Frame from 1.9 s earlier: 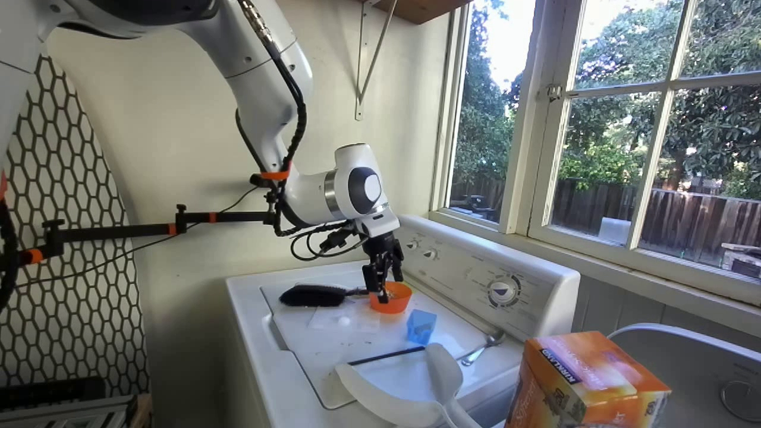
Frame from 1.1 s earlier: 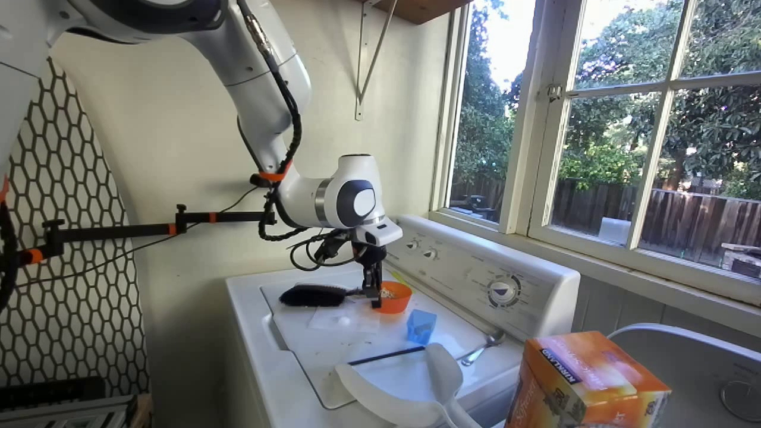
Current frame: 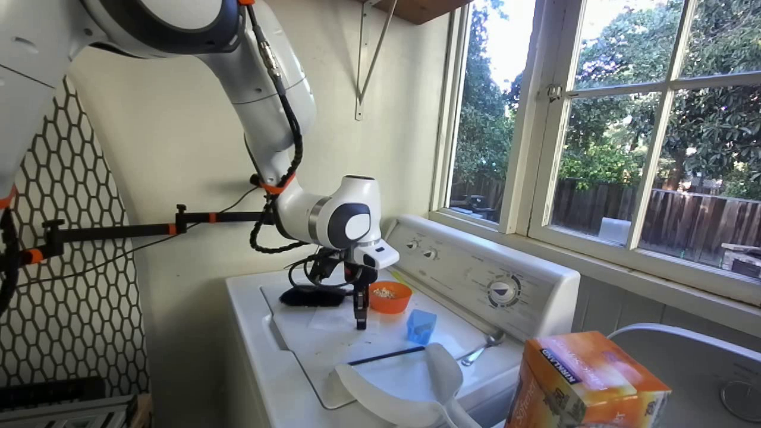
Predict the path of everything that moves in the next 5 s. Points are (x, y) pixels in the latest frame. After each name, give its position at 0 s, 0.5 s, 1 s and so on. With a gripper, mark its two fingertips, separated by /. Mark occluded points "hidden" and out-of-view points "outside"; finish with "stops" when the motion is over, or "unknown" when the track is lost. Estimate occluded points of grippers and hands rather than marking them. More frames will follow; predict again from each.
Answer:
gripper: (362, 328)/(362, 328) (362, 332)/(362, 332) (360, 339)/(360, 338) (366, 341)/(368, 329) (368, 341)/(373, 320) (368, 346)/(380, 327) (364, 349)/(381, 332) (367, 344)/(389, 326) (369, 341)/(392, 322) (366, 334)/(389, 316) (363, 335)/(382, 316)

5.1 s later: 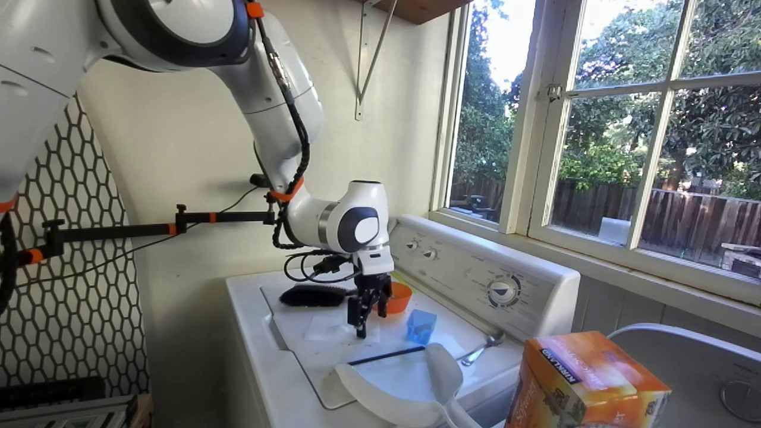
gripper: (363, 336)/(382, 317) (365, 337)/(381, 318) (370, 335)/(380, 321) (370, 335)/(381, 321) (376, 333)/(382, 324) (378, 333)/(381, 329) (380, 330)/(381, 329) (376, 326)/(383, 317) (360, 325)/(375, 307) (344, 328)/(364, 311) (335, 328)/(356, 310)

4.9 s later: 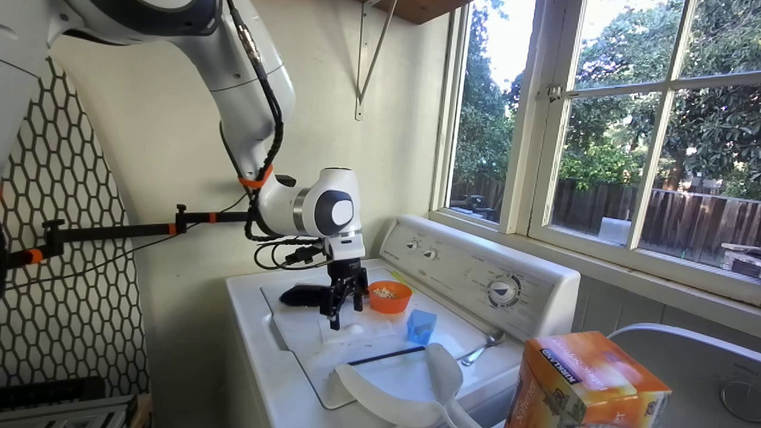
white paper towel: (354, 328) (354, 328) (354, 328) (354, 328) (354, 328) (354, 328) (354, 328) (354, 328) (354, 328) (344, 332) (333, 339)
gripper: (337, 328)/(358, 311) (327, 327)/(348, 307) (313, 334)/(331, 312) (317, 341)/(330, 317) (323, 342)/(329, 317) (325, 348)/(326, 323) (332, 348)/(330, 326) (335, 341)/(334, 333) (336, 335)/(335, 334) (327, 333)/(327, 333) (324, 333)/(324, 332)

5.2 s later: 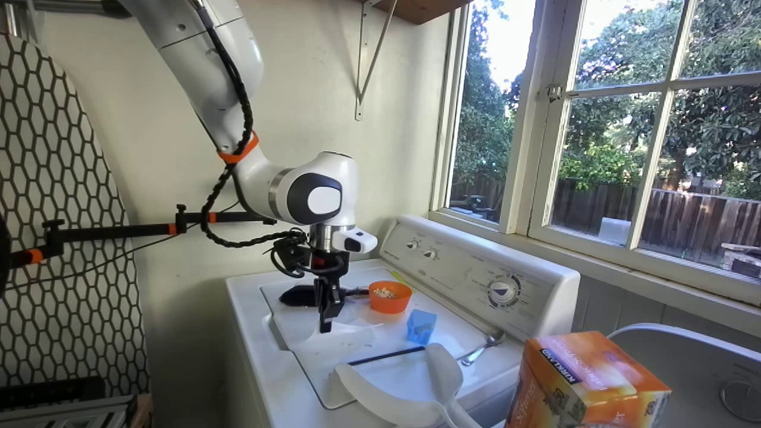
white paper towel: (329, 342) (342, 342) (353, 342) (355, 342) (361, 339) (370, 333) (379, 326) (382, 323) (386, 321) stops
gripper: (326, 332)/(326, 331) (329, 344)/(329, 343) (343, 346)/(343, 346) (346, 336)/(346, 336) (356, 337)/(356, 337) (365, 335)/(365, 334) (374, 326)/(374, 325) (377, 321)/(377, 321) (376, 322)/(376, 322) (384, 323)/(384, 323) (393, 318)/(393, 318)

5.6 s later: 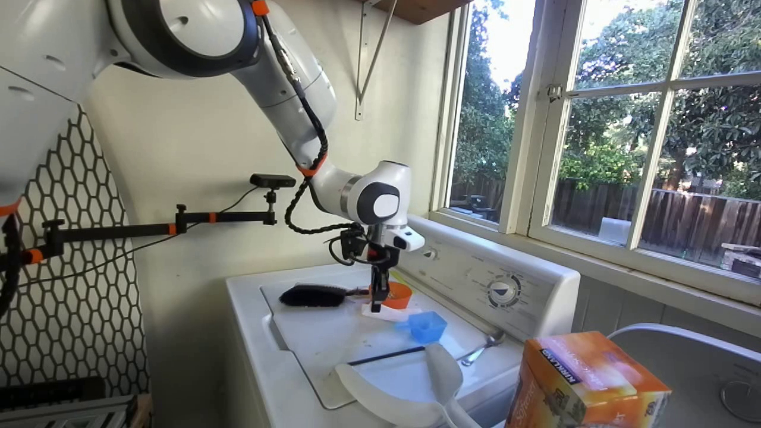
white paper towel: (388, 314) (363, 319) (338, 317) (339, 317) (347, 314) (353, 314) (356, 317) (363, 321) stops
gripper: (376, 312)/(376, 311) (351, 312)/(351, 312) (332, 314)/(332, 314) (334, 314)/(334, 314) (342, 309)/(342, 309) (348, 304)/(348, 304) (352, 310)/(352, 310) (359, 315)/(359, 314) (361, 317)/(361, 316) (364, 321)/(362, 312) (368, 317)/(365, 297)

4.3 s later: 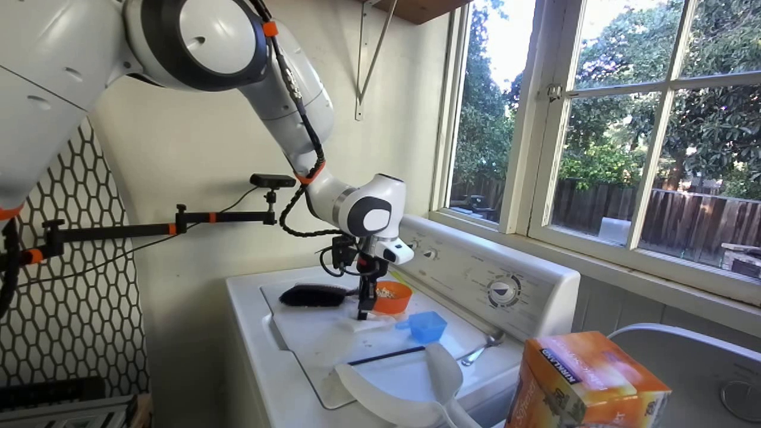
gripper: (362, 320)/(361, 315) (367, 319)/(364, 303) (370, 313)/(366, 293) (374, 307)/(370, 287) (385, 299)/(383, 280) (386, 305)/(385, 286) (375, 317)/(376, 297) (368, 326)/(370, 305) (371, 332)/(372, 310) (372, 336)/(373, 314) (371, 340)/(373, 318)

